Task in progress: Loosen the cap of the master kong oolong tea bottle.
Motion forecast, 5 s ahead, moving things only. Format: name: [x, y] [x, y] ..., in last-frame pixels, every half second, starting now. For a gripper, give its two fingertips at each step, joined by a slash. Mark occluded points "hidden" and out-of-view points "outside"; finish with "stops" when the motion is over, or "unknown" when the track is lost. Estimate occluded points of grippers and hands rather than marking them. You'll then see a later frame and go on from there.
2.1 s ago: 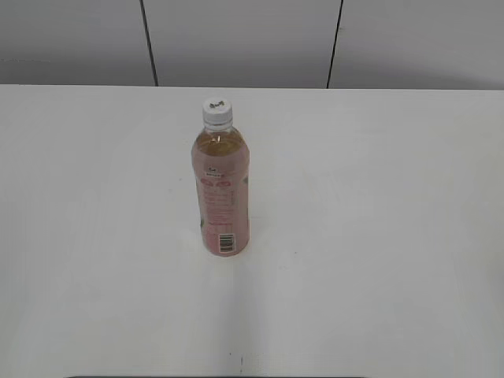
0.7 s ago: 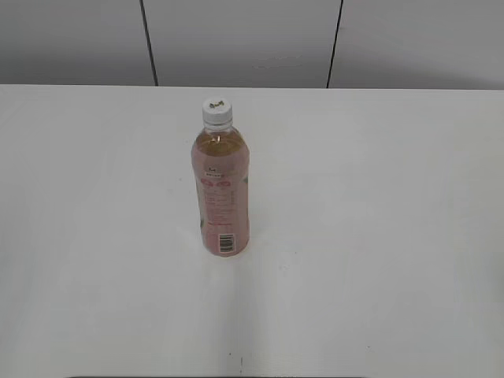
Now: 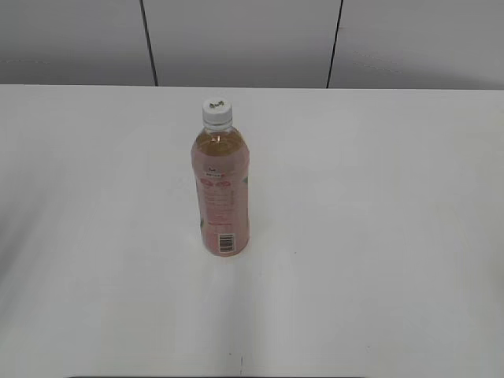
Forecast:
robot's left gripper: outside [24, 130]/[45, 137] [106, 154]/[149, 178] [166, 168]/[198, 199] [170, 169]/[199, 194] [193, 193]/[221, 218] [199, 177]/[230, 203] [213, 152]/[244, 178] [221, 144]/[250, 168] [228, 150]/[252, 170] [240, 157]/[261, 182]

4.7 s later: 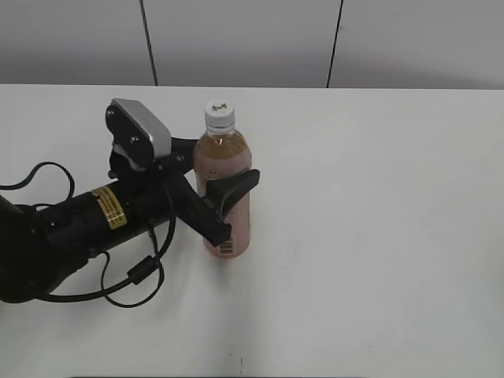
pink-labelled oolong tea bottle: [224, 188] [229, 193] [232, 195] [232, 196] [230, 197] [228, 196] stops
white bottle cap: [220, 113] [227, 119] [231, 123] [229, 125] [226, 127] [225, 128] [223, 126] [225, 125] [228, 123] stops
robot's left gripper: [232, 152]/[254, 174] [241, 159]/[262, 185] [241, 160]/[262, 186] [241, 161]/[261, 187] [237, 162]/[258, 189] [233, 159]/[253, 186] [232, 159]/[252, 186] [231, 159]/[251, 186] [234, 158]/[254, 185] stops
robot's right gripper: outside outside outside [501, 120]/outside [313, 118]/[348, 125] [263, 67]/[300, 79] [255, 93]/[293, 106] [210, 89]/[250, 108] [215, 109]/[254, 125] [213, 114]/[251, 130] [219, 118]/[245, 129]

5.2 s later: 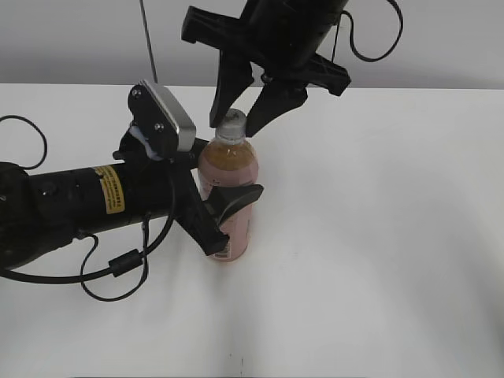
white bottle cap: [231, 123] [228, 122] [224, 119] [215, 116] [215, 117] [220, 119] stops
robot's right gripper: [224, 120]/[250, 127] [236, 128]/[248, 117] [241, 122]/[231, 102] [230, 114]/[215, 105] [231, 113]/[219, 108] [256, 115]/[226, 100] [224, 56]/[233, 28] [213, 76]/[253, 94] [203, 93]/[240, 112] stops

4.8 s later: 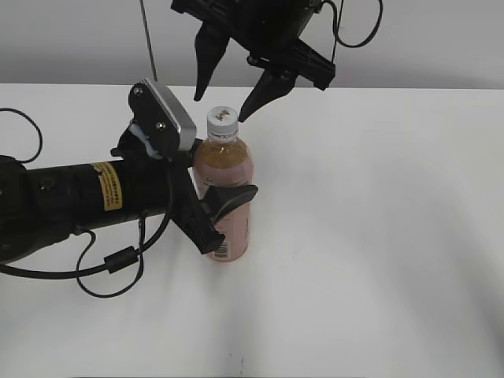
white bottle cap: [223, 120] [223, 120] [223, 120] [223, 120] [222, 120] [223, 120] [222, 119] [241, 109] [284, 99] [332, 151] [339, 203]
robot's left gripper: [232, 162]/[251, 190] [232, 162]/[251, 190] [232, 162]/[251, 190] [232, 162]/[251, 190] [232, 162]/[251, 190] [232, 162]/[251, 190] [231, 161]/[250, 188] [231, 161]/[250, 188] [232, 161]/[251, 189] [225, 156]/[247, 179] [228, 155]/[251, 177]
robot's right gripper: [205, 95]/[241, 112] [203, 95]/[239, 112] [207, 91]/[244, 109] [204, 108]/[241, 125] [211, 112]/[237, 123] [217, 119]/[238, 117] [234, 126]/[234, 108] [246, 122]/[233, 102] [295, 106]/[286, 87] [345, 160]/[354, 152] [341, 207]/[353, 200]

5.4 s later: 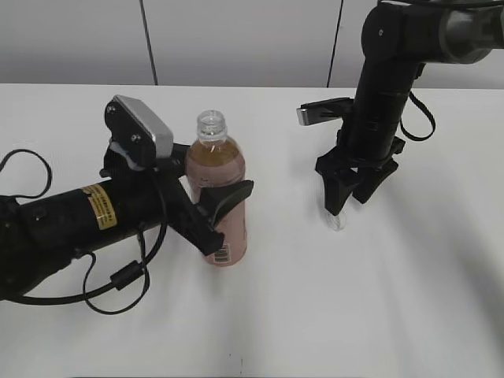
white bottle cap: [335, 218] [333, 216] [332, 216] [331, 216] [331, 216] [331, 216] [334, 213] [341, 204] [343, 199] stops
robot's left gripper: [225, 162]/[248, 185] [217, 174]/[245, 204] [189, 179]/[220, 205] [147, 182]/[182, 201] [139, 174]/[175, 190] [134, 172]/[171, 186] [134, 172]/[170, 186] [128, 163]/[165, 176] [99, 162]/[139, 172] outside outside
robot's right gripper: [335, 209]/[356, 199] [329, 208]/[352, 199] [331, 198]/[355, 190] [343, 160]/[371, 153] [348, 207]/[376, 199] [317, 223]/[341, 212] [346, 217]/[368, 203] [336, 210]/[361, 199] [408, 204]/[439, 196] [463, 229]/[499, 220] outside

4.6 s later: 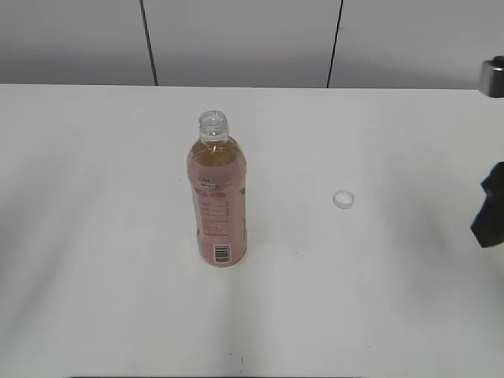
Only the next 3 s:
robot's right gripper: [474, 235]/outside outside outside stops

